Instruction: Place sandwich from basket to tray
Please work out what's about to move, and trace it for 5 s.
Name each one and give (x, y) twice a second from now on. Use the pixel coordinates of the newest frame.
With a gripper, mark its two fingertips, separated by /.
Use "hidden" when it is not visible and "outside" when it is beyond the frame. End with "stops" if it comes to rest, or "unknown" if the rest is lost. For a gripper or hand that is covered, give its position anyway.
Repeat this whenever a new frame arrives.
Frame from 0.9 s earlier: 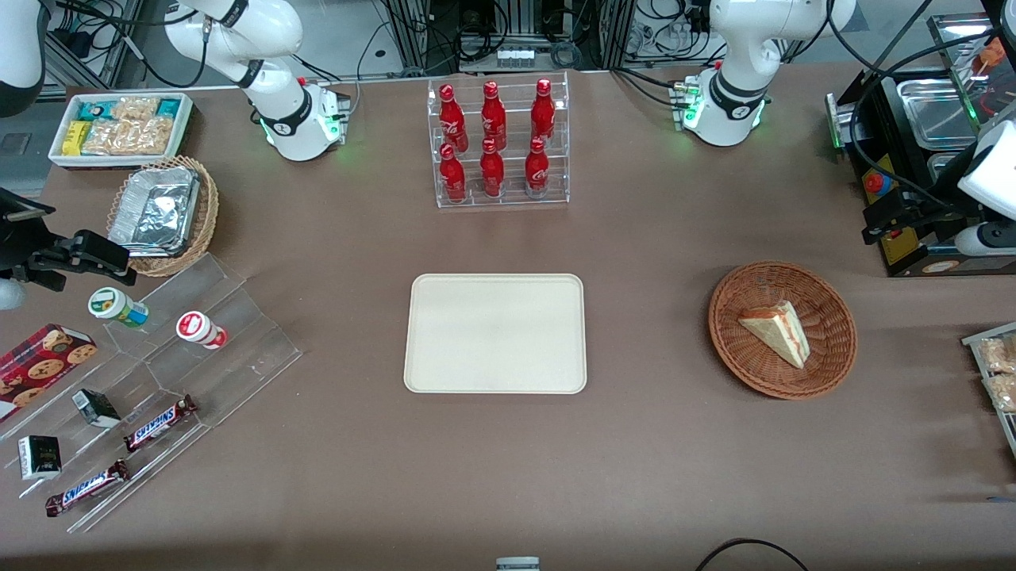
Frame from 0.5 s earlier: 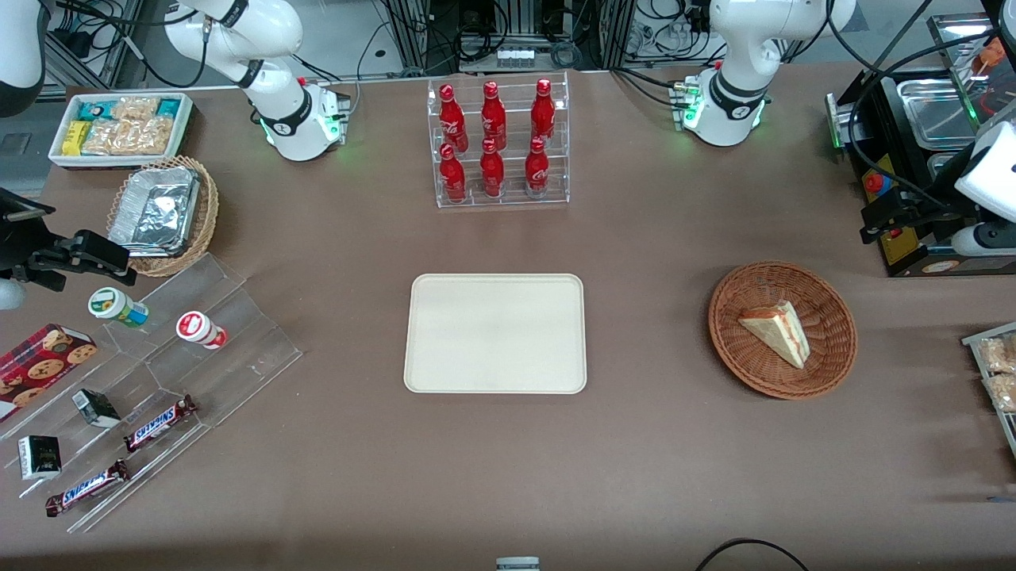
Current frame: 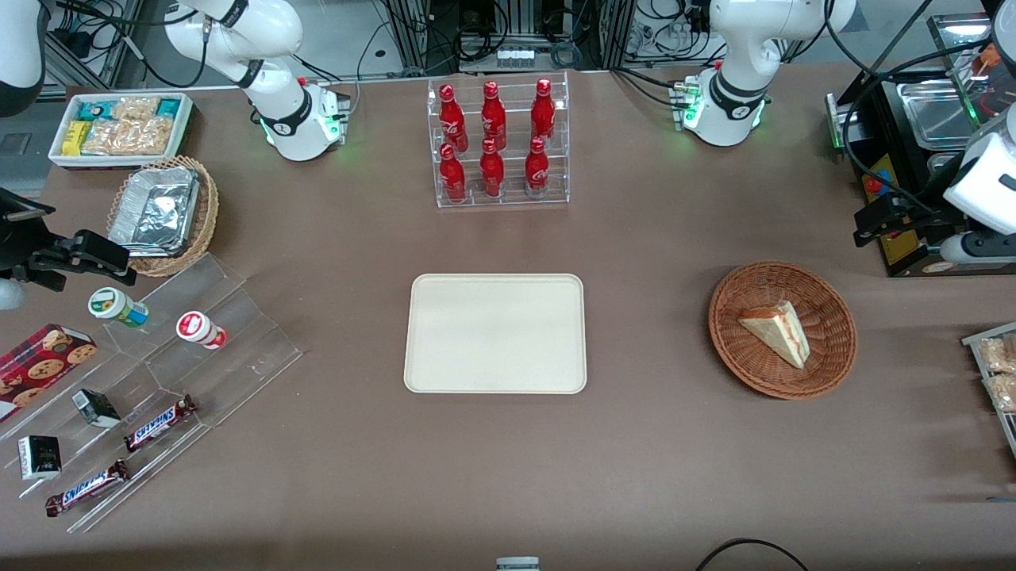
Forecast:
triangular sandwich: (778, 332) (778, 332) (778, 332) (778, 332) (778, 332) (778, 332) (771, 332) (720, 334) (636, 331) (557, 328) (543, 332)
gripper: (859, 241)/(925, 238) (847, 249)/(905, 239) (828, 292)/(879, 275) (799, 315)/(838, 290) (776, 335)/(803, 304) (771, 339)/(793, 311) (767, 329)/(779, 318) (733, 325)/(746, 320) (623, 311)/(636, 310) (549, 312)/(562, 312) (538, 320)/(551, 320)

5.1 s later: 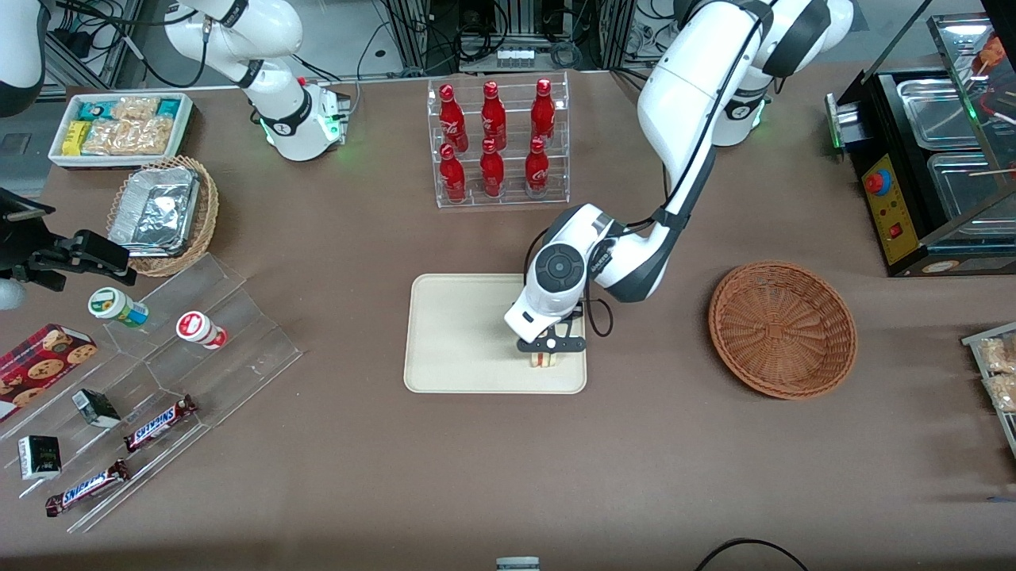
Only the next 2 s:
gripper: (537, 321)/(551, 320) (550, 325)/(595, 321) (709, 314)/(763, 306) (817, 267)/(876, 254) (864, 209)/(930, 199)

